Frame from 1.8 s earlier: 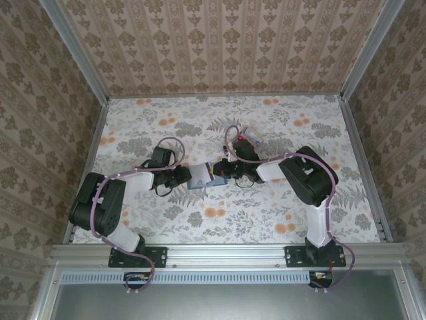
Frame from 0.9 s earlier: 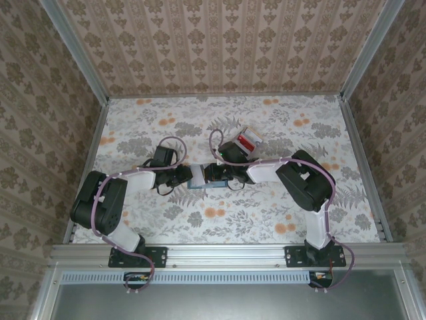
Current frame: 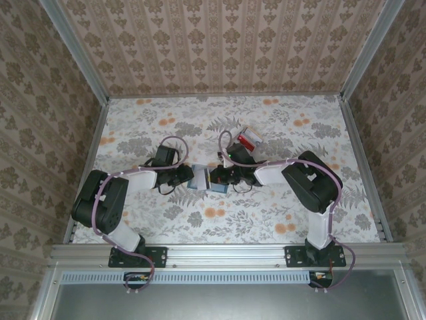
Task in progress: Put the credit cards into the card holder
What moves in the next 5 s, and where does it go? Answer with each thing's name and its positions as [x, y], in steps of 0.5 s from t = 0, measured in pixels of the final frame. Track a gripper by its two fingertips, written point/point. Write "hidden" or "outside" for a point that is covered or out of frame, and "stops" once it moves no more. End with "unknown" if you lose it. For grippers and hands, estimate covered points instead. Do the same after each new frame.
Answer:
teal card holder: [208, 179] [209, 179] [210, 177] [211, 174] [212, 174] [212, 174] [214, 174] stops
robot's right gripper: [209, 179]/[210, 179] [214, 180]/[214, 180] [216, 176]/[216, 176] [213, 174]/[213, 175] [208, 174]/[209, 174] [214, 172]/[220, 173] [221, 171]/[228, 172] [230, 166]/[239, 163] [225, 170]/[234, 164] [225, 173]/[234, 166] [230, 170]/[233, 168]

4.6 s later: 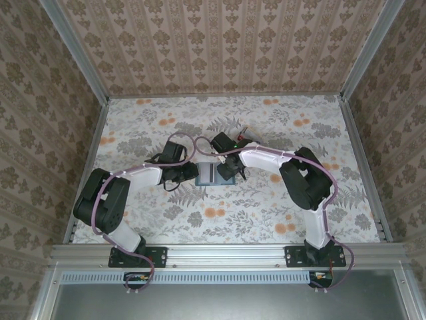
white card with black stripe: [208, 173] [210, 173] [214, 174] [217, 177] hidden hidden hidden hidden hidden hidden hidden
robot's left gripper: [191, 174]/[196, 173] [191, 175]/[196, 173] [192, 176]/[197, 175] [201, 174]/[206, 173] [207, 172]/[211, 171] [186, 171]/[190, 169] [183, 167]/[188, 165] [209, 155]/[213, 155] [213, 175]/[217, 175] [213, 177]/[213, 177] [212, 175]/[212, 175]
robot's right gripper: [226, 173]/[234, 167] [231, 169]/[233, 168] [231, 162]/[232, 161] [226, 164]/[228, 163] [212, 165]/[214, 164] [206, 169]/[212, 167] [204, 158]/[212, 157] [225, 157]/[234, 157] [236, 162]/[245, 164] [222, 177]/[231, 179] [218, 173]/[220, 174]

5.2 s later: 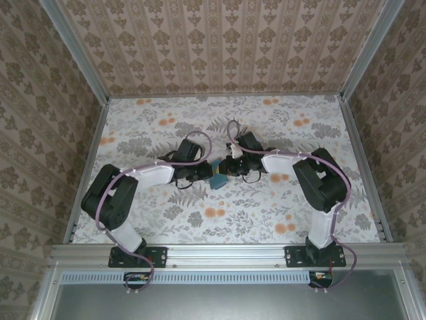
teal card holder: [216, 174] [242, 155] hidden [220, 189] stops
robot's left gripper: [208, 174]/[211, 173] [182, 167]/[187, 166] [177, 172]/[182, 170] [177, 174]/[181, 172] [202, 174]/[205, 173] [207, 177]/[211, 177] stops
robot's right gripper: [219, 171]/[220, 172] [243, 155]/[246, 154] [224, 182]/[228, 177] [208, 183]/[218, 175] [227, 169]/[235, 165] [226, 184]/[233, 180] [223, 182]/[230, 178] [226, 179]/[229, 178] [226, 179]/[231, 176] [221, 182]/[228, 178] [225, 178]/[230, 175]

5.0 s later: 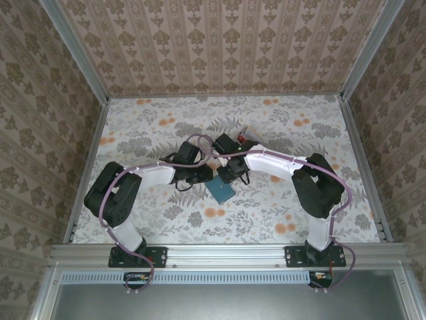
teal card holder: [220, 189] [220, 189] [220, 189] [220, 189] [219, 190] [219, 191] [221, 190] [227, 188] [231, 187] stops
robot's left gripper: [208, 177]/[211, 177] [208, 178]/[212, 177] [209, 177]/[212, 176] [209, 178]/[212, 177] [207, 177]/[211, 176] [198, 179]/[201, 178] [205, 194]/[208, 193] [215, 187]/[218, 185] [220, 187]/[223, 186] stops
robot's right gripper: [225, 178]/[230, 175] [228, 176]/[229, 176] [224, 179]/[224, 179] [221, 182]/[221, 182] [219, 185]/[219, 185] [218, 185]/[218, 185] [220, 184]/[220, 184] [230, 183]/[230, 183] [232, 180]/[232, 180] [233, 181]/[233, 181] [235, 182]/[235, 182]

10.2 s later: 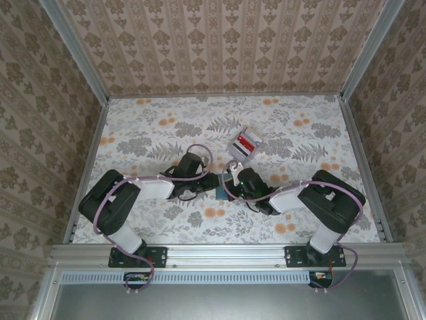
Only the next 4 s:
teal card holder: [226, 187] [211, 173] [212, 173] [212, 172] stops
robot's left gripper: [215, 184]/[218, 183] [195, 175]/[200, 173] [198, 183]/[202, 181] [203, 180]/[207, 179] [203, 180]/[207, 178] stops
robot's right gripper: [225, 183]/[225, 183] [211, 168]/[211, 168] [210, 168]/[210, 168] [211, 170]/[211, 170] [212, 167]/[212, 167] stops

